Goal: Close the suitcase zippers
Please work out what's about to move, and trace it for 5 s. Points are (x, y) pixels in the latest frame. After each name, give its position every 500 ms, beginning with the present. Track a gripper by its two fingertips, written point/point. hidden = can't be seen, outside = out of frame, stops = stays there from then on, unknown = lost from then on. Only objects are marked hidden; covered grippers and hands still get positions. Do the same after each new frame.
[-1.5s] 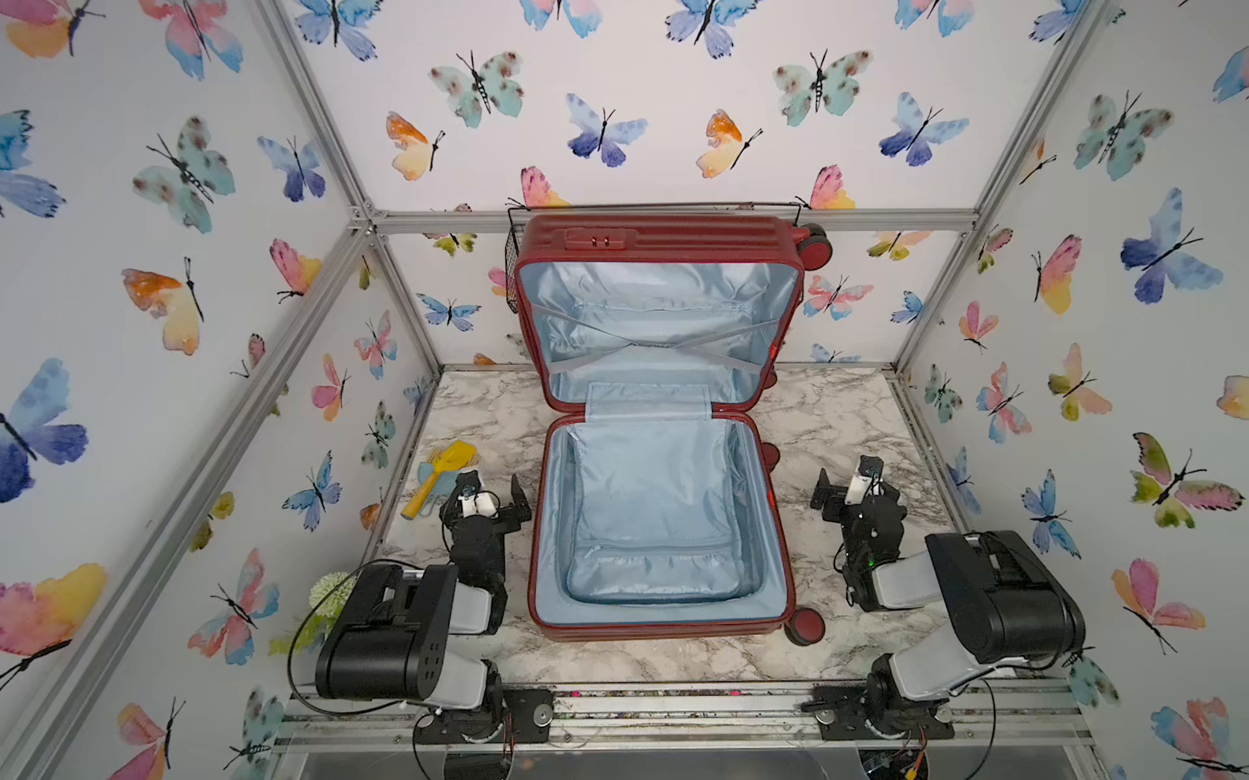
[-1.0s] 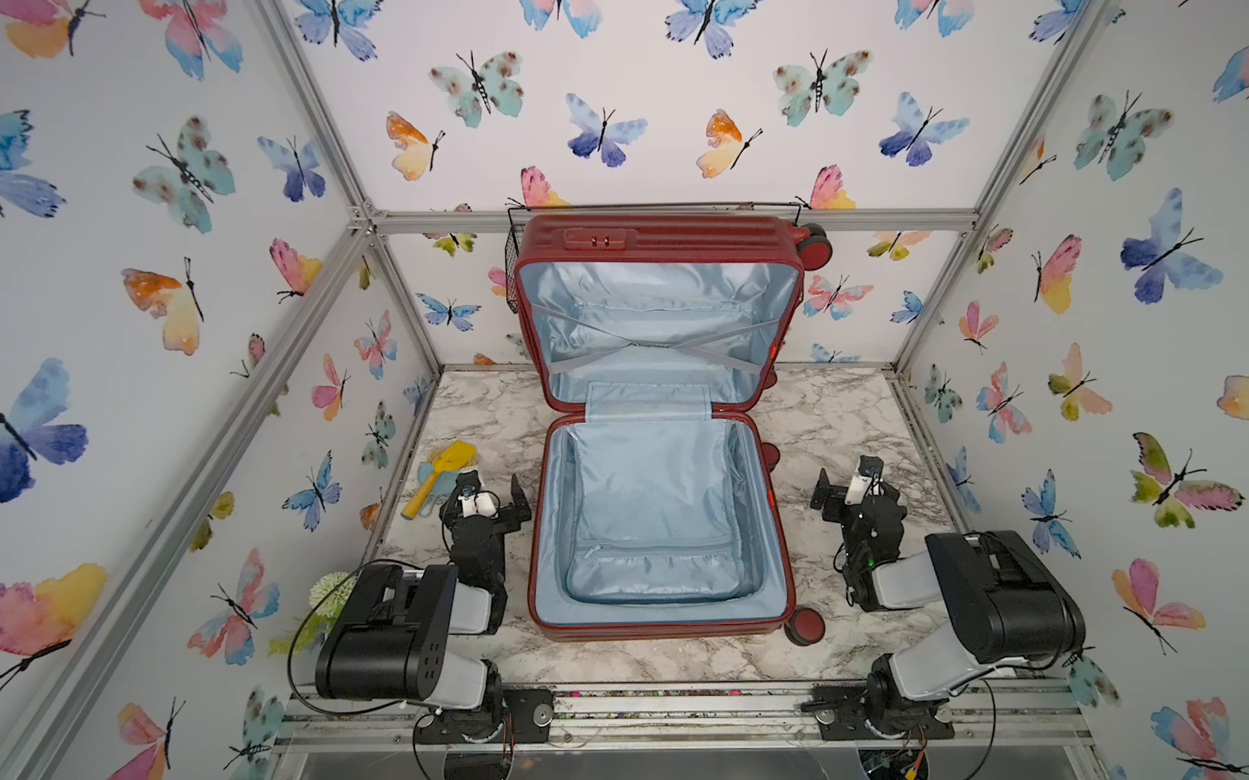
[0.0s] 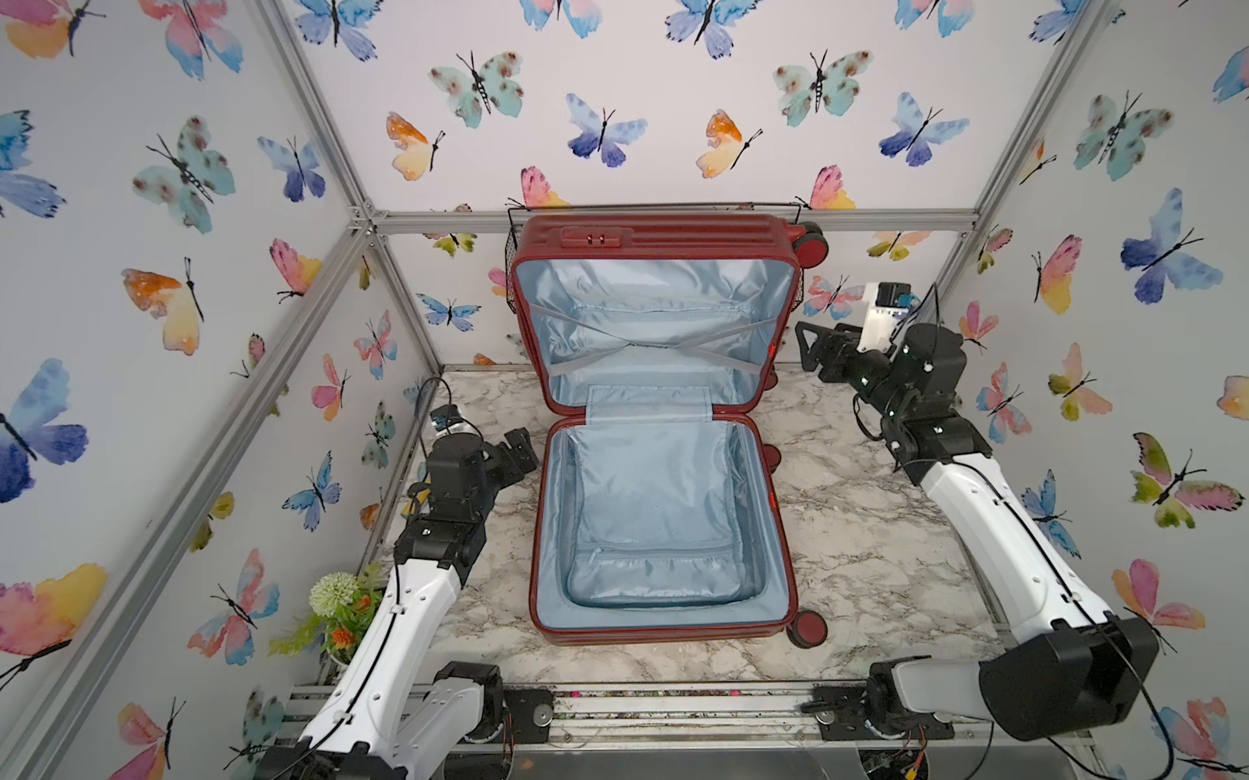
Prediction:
red hard-shell suitcase: (662, 425) (656, 433) (650, 440) (645, 443) (644, 438) (642, 433) (664, 433) (685, 433) (685, 433) (650, 445) (603, 448)
robot's left gripper: (482, 453)/(527, 433) (546, 563)/(578, 542) (557, 506)/(560, 504) (530, 480)/(536, 473) (483, 504)/(506, 466) (506, 500)/(520, 465) (514, 418)/(543, 393) (514, 455)/(548, 429) (544, 482)/(575, 458) (528, 445)/(567, 426) (571, 471)/(621, 464)
robot's right gripper: (798, 325)/(836, 327) (763, 298)/(776, 296) (775, 409)/(798, 401) (807, 501)/(851, 511) (745, 416)/(791, 413) (730, 473)/(762, 469) (666, 583)/(696, 567) (793, 413)/(835, 426) (810, 425)/(840, 443) (745, 508)/(770, 514) (660, 551)/(692, 544)

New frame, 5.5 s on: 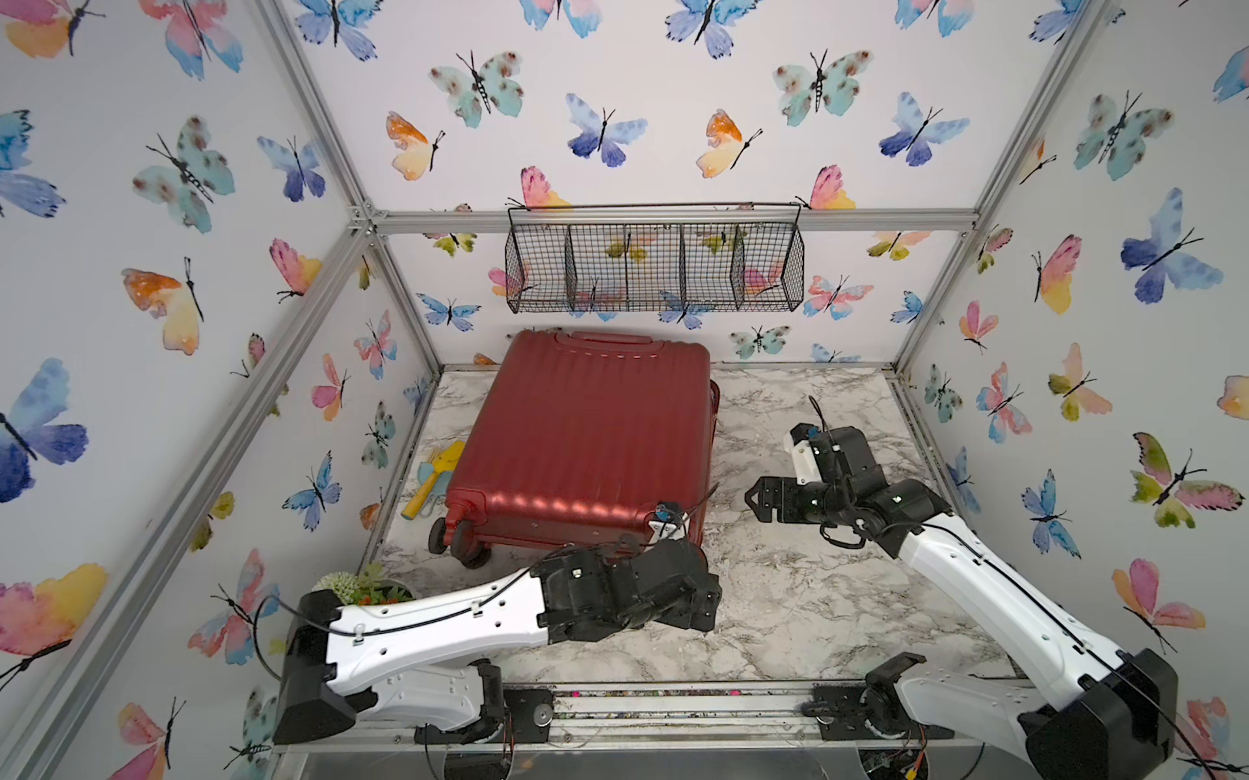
red hard-shell suitcase: (593, 448) (593, 448) (605, 425) (642, 419) (642, 419) (645, 417) (661, 416) (675, 420) stops
robot's left gripper: (658, 580)/(716, 592) (663, 554)/(695, 558) (641, 519)/(665, 536) (661, 500)/(681, 522) (656, 498)/(675, 520) (657, 493)/(676, 515) (673, 500)/(693, 520) (703, 510)/(728, 524) (580, 421)/(636, 433) (513, 431)/(555, 429) (530, 440)/(566, 445)
robot's right gripper: (746, 498)/(790, 500) (737, 516)/(775, 515) (724, 537)/(748, 524) (693, 538)/(716, 518) (695, 527)/(702, 522) (696, 539)/(697, 538) (704, 559)/(705, 557) stops

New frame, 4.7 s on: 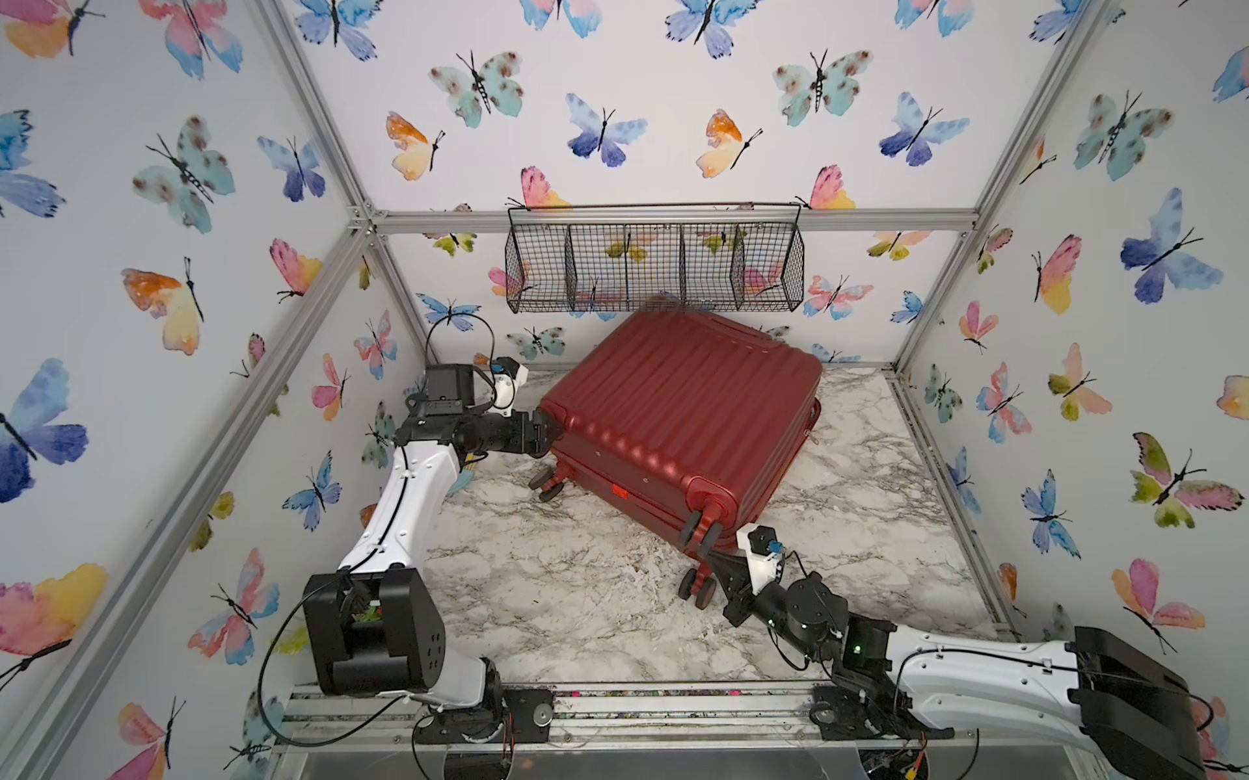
red hard-shell suitcase: (679, 421) (679, 421) (689, 422) (705, 425) (736, 437) (766, 456) (765, 459) (755, 455) (756, 458) (758, 461) (773, 469)
robot's left gripper: (530, 425)/(562, 428) (533, 442)/(554, 445) (548, 428)/(571, 431) (546, 409)/(570, 409) (591, 443)/(612, 444) (627, 495)/(650, 498) (625, 509)/(649, 510) (620, 500)/(644, 499) (629, 508)/(649, 509) (635, 514)/(653, 516) (654, 541)/(679, 553)
robot's right gripper: (706, 557)/(708, 556) (704, 557)/(706, 555) (704, 547)/(706, 546) (680, 533)/(682, 532) (672, 532)/(674, 531) (632, 510)/(634, 510) (614, 504)/(616, 503) (596, 493)/(604, 491) (590, 551)/(628, 535) (624, 502)/(669, 509) (636, 504)/(686, 521)

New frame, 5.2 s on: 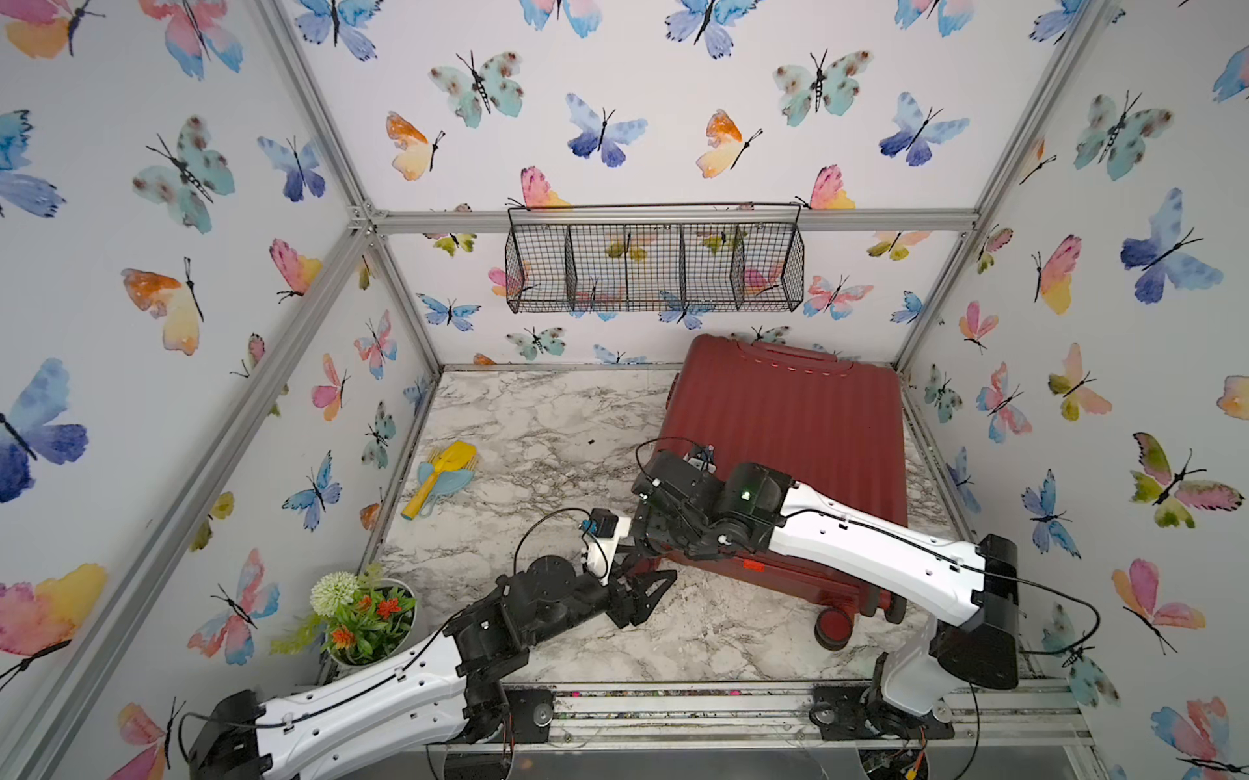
red hard-shell suitcase: (781, 472) (781, 472) (783, 472) (799, 470) (814, 468) (814, 465) (814, 462) (813, 462) (816, 458) (813, 459) (823, 470)
robot's left gripper: (650, 554)/(676, 577) (616, 542)/(638, 553) (610, 538)/(635, 548) (663, 585)/(687, 612) (690, 556)/(714, 582) (694, 551)/(711, 565) (704, 560)/(705, 561) (693, 562)/(694, 563) (699, 548)/(700, 550) (687, 547)/(688, 548) (614, 497)/(615, 497)
robot's right gripper: (640, 517)/(690, 534) (632, 520)/(668, 531) (631, 516)/(659, 522) (699, 557)/(728, 555) (696, 555)/(725, 554) (698, 551)/(726, 552) (700, 548)/(728, 549) (694, 547)/(721, 550) (706, 539)/(735, 540) (702, 531)/(733, 531) (739, 580)/(770, 577)

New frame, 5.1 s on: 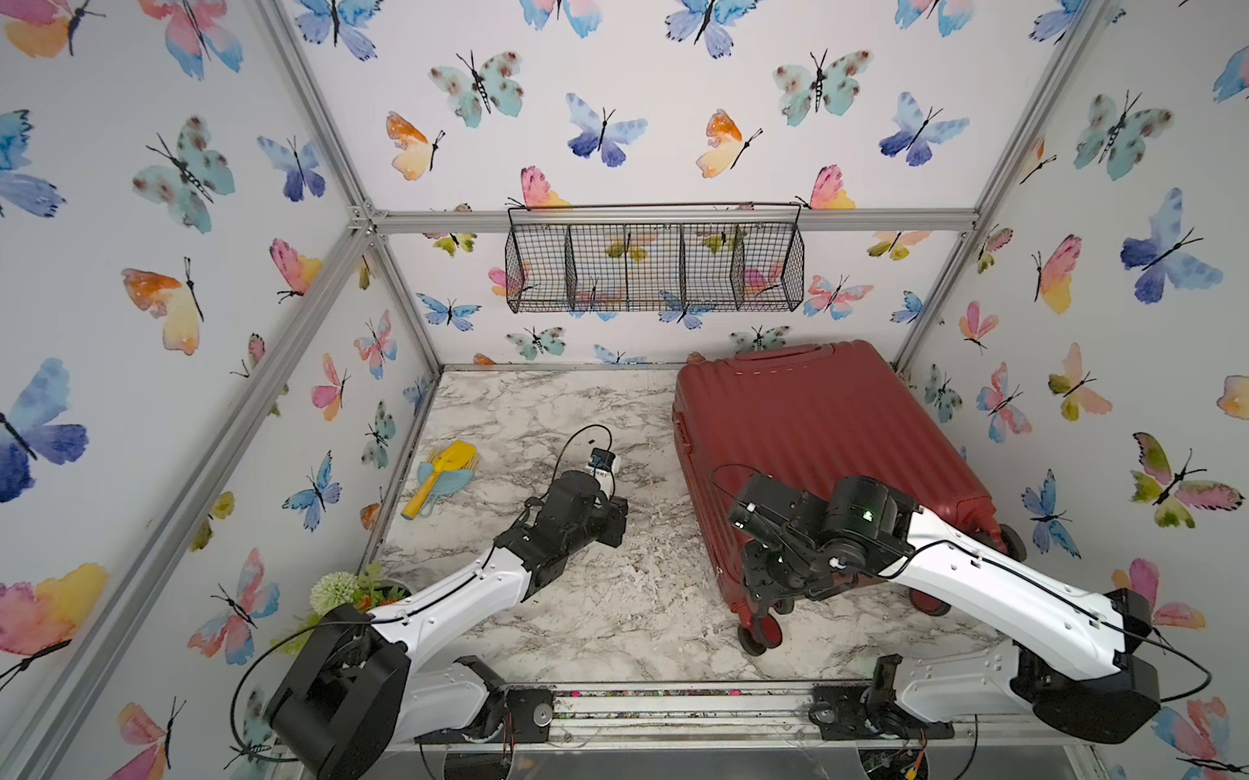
red hard-shell suitcase: (827, 474) (827, 474) (827, 474) (828, 474) (829, 476) (829, 476) (829, 477) (827, 474) (767, 462) (753, 487) (753, 487)
robot's left gripper: (626, 504)/(627, 504) (680, 572)/(697, 600) (705, 555)/(720, 582) (716, 563)/(725, 580) (721, 572)/(722, 573) (687, 490)/(688, 490) (667, 428)/(668, 429) (676, 415)/(677, 415) (600, 443)/(601, 443) (577, 506)/(610, 511) (559, 383)/(595, 381)
robot's right gripper: (745, 586)/(775, 581) (743, 582)/(773, 577) (742, 581)/(773, 576) (747, 583)/(777, 578) (752, 584)/(782, 580) (750, 589)/(780, 586) (747, 598)/(776, 595) (740, 588)/(768, 581) (733, 519)/(793, 513) (775, 398)/(832, 411) (827, 483)/(890, 500)

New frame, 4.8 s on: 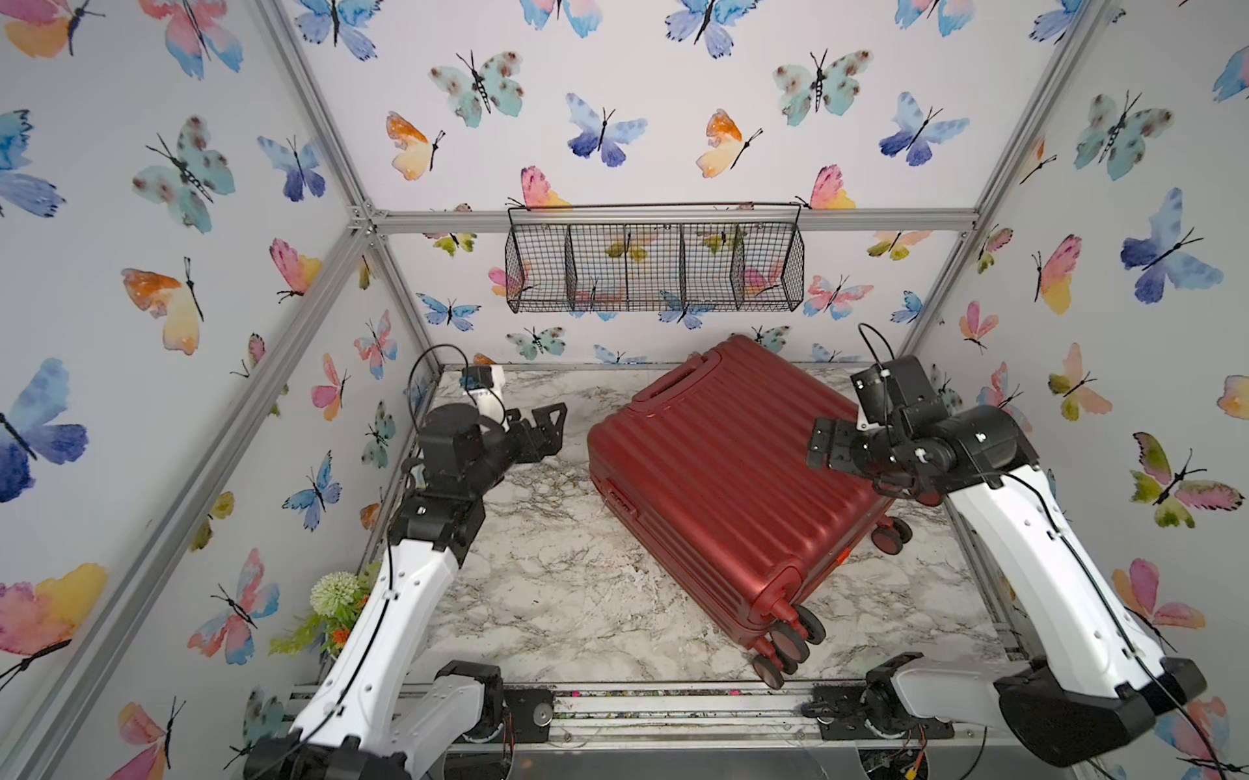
red hard-shell suitcase: (753, 487) (751, 486) (719, 470) (706, 448) (693, 448) (691, 448) (693, 447) (689, 433) stops
robot's left gripper: (524, 414)/(566, 409) (606, 401)/(631, 399) (599, 414)/(620, 420) (678, 539)/(695, 558) (531, 444)/(555, 432) (556, 461)/(569, 449) (574, 461)/(575, 460) (600, 494)/(600, 493) (604, 476)/(607, 474) (549, 470)/(562, 456) (570, 499)/(583, 484)
robot's right gripper: (810, 446)/(872, 461) (809, 489)/(866, 513) (786, 455)/(839, 479) (750, 387)/(800, 394) (749, 437)/(792, 441) (693, 564)/(725, 553) (705, 546)/(734, 538) (744, 517)/(775, 513) (720, 574)/(745, 559) (705, 563)/(729, 541) (696, 557)/(712, 542)

